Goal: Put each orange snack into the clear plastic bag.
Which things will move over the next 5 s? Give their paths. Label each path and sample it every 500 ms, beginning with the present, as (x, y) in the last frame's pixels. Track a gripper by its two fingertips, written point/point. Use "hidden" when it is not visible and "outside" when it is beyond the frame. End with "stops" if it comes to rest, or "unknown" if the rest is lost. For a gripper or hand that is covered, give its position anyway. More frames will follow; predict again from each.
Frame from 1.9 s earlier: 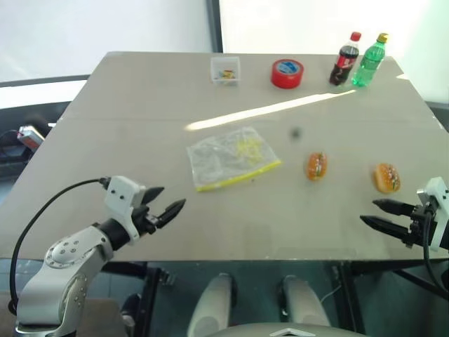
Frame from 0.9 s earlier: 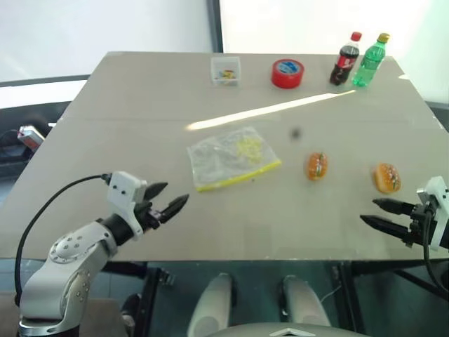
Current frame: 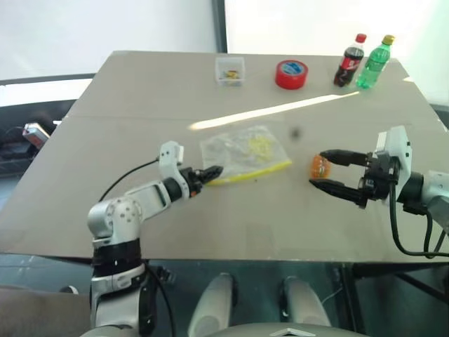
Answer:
clear plastic bag with yellow zip: (244, 155) (250, 154) (240, 154) (230, 155) (234, 148) (223, 142) (222, 142) (221, 142) (220, 141) (227, 137) (232, 137)
orange bun-shaped snack: (320, 167) (316, 166) (316, 166) (316, 166) (316, 166) (311, 166) hidden hidden (309, 165) (309, 165) hidden
left gripper: (217, 169)/(223, 168) (218, 176)/(223, 176) (215, 173)/(218, 174) (212, 171)/(214, 172) (191, 147)/(194, 149) (222, 143)/(237, 158) (212, 149)/(226, 164) (210, 154)/(217, 161) (210, 154)/(212, 156) (213, 149)/(215, 151) (220, 151)/(222, 153)
right gripper: (320, 153)/(309, 180) (309, 161)/(297, 186) (286, 156)/(280, 169) (266, 153)/(265, 156) (268, 136)/(267, 139) (254, 131)/(253, 133) (251, 132)/(250, 134) (249, 132)/(248, 135) (257, 120)/(249, 142) (264, 124)/(254, 142) (254, 133)/(250, 138)

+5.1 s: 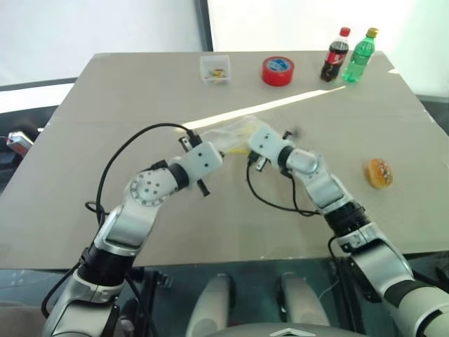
clear plastic bag with yellow zip: (233, 137) (235, 136) (235, 136) (236, 134) (236, 134) (241, 135) (244, 135) (245, 136) (241, 137) (247, 138) (258, 142)
orange bun-shaped snack: hidden hidden (309, 165) (309, 165) (307, 160) (284, 154) (270, 150) (269, 147) (250, 137) (246, 136) (257, 142)
left gripper: (222, 152)/(224, 154) (220, 151)/(222, 153) (216, 149)/(218, 151) (217, 147)/(219, 150) (217, 148)/(219, 150) (224, 149)/(225, 151) (229, 150)/(231, 152) (232, 153)/(233, 155) (237, 156)/(239, 158) (239, 156)/(240, 158) (243, 155)/(244, 157)
right gripper: (251, 134)/(249, 138) (277, 135)/(264, 148) (309, 136)/(286, 160) (319, 156)/(296, 174) (314, 156)/(302, 161) (290, 151)/(281, 158) (277, 147)/(268, 156) (274, 144)/(267, 152) (257, 133)/(250, 143) (255, 131)/(248, 143) (262, 136)/(252, 151)

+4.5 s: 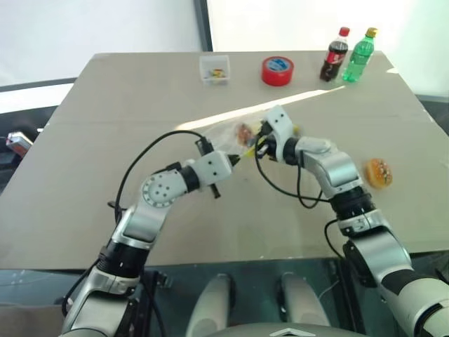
clear plastic bag with yellow zip: (247, 138) (258, 142) (269, 146) (281, 147) (275, 140) (276, 142) (278, 145) stops
orange bun-shaped snack: (246, 136) (257, 142) (268, 149) (274, 154) (266, 148) (272, 146) (280, 147) stops
orange bun-shaped snack: (380, 173) (380, 173) (381, 173) (380, 173) (380, 173) (381, 174) (384, 176) (385, 176) (385, 175) (361, 164) (328, 154)
left gripper: (239, 156)/(240, 158) (243, 155)/(244, 157) (247, 154)/(248, 156) (253, 150)/(254, 153) (247, 141)/(248, 143) (245, 140)/(246, 143) (247, 142)/(249, 144) (249, 143)/(250, 145) (250, 143)/(251, 145) (251, 144)/(253, 146) (254, 145)/(256, 147)
right gripper: (255, 131)/(248, 143) (262, 136)/(252, 151) (269, 141)/(255, 160) (270, 145)/(253, 166) (256, 136)/(245, 165) (293, 143)/(284, 172) (370, 146)/(348, 162) (396, 161)/(373, 176) (393, 169)/(378, 179) (368, 159)/(358, 169) (333, 148)/(326, 162)

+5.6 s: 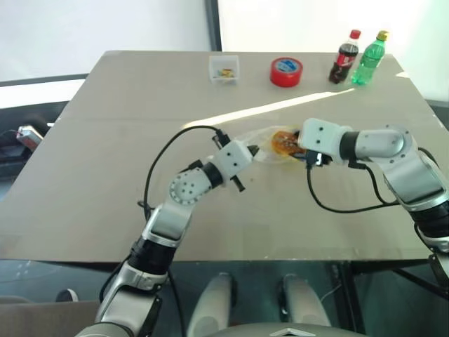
clear plastic bag with yellow zip: (277, 145) (278, 146) (278, 147) (281, 140) (290, 117) (285, 137) (282, 139) (281, 140) stops
orange bun-shaped snack: (282, 147) (282, 147) (281, 147) (282, 141) (287, 123) (278, 149) (279, 150) (279, 151) (279, 152) (279, 152) (285, 152)
orange bun-shaped snack: (288, 143) (286, 149) (283, 152) (281, 148) (281, 128) (262, 144) (259, 146) stops
left gripper: (257, 146)/(259, 148) (256, 147)/(258, 149) (255, 147)/(256, 150) (254, 138)/(255, 141) (256, 103)/(257, 105) (256, 116)/(258, 118) (257, 121)/(258, 123) (256, 123)/(257, 126) (257, 125)/(258, 128) (259, 125)/(260, 128) (260, 128)/(261, 131)
right gripper: (291, 135)/(288, 152) (302, 137)/(298, 154) (313, 142)/(310, 151) (325, 134)/(323, 138) (340, 89)/(337, 95) (319, 103)/(314, 120) (267, 117)/(266, 136) (263, 119)/(262, 134) (260, 125)/(260, 128) (262, 125)/(262, 128) (295, 125)/(294, 127)

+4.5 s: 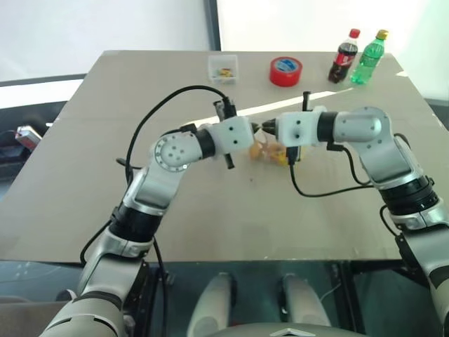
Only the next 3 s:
clear plastic bag with yellow zip: (282, 141) (284, 142) (285, 142) (285, 138) (281, 131) (259, 115) (251, 159)
orange bun-shaped snack: (279, 152) (285, 152) (290, 152) (289, 150) (282, 144) (258, 126) (260, 143)
orange bun-shaped snack: (259, 148) (261, 149) (263, 149) (262, 147) (256, 138) (234, 113) (239, 155)
left gripper: (259, 125)/(260, 128) (260, 128)/(261, 131) (260, 131)/(260, 133) (253, 128)/(254, 130) (251, 114)/(252, 116) (243, 80)/(248, 87) (227, 146)/(244, 176)
right gripper: (262, 125)/(262, 128) (295, 125)/(294, 127) (323, 123)/(322, 126) (331, 118)/(330, 120) (334, 111)/(333, 114) (343, 106)/(342, 109) (352, 125)/(351, 128)

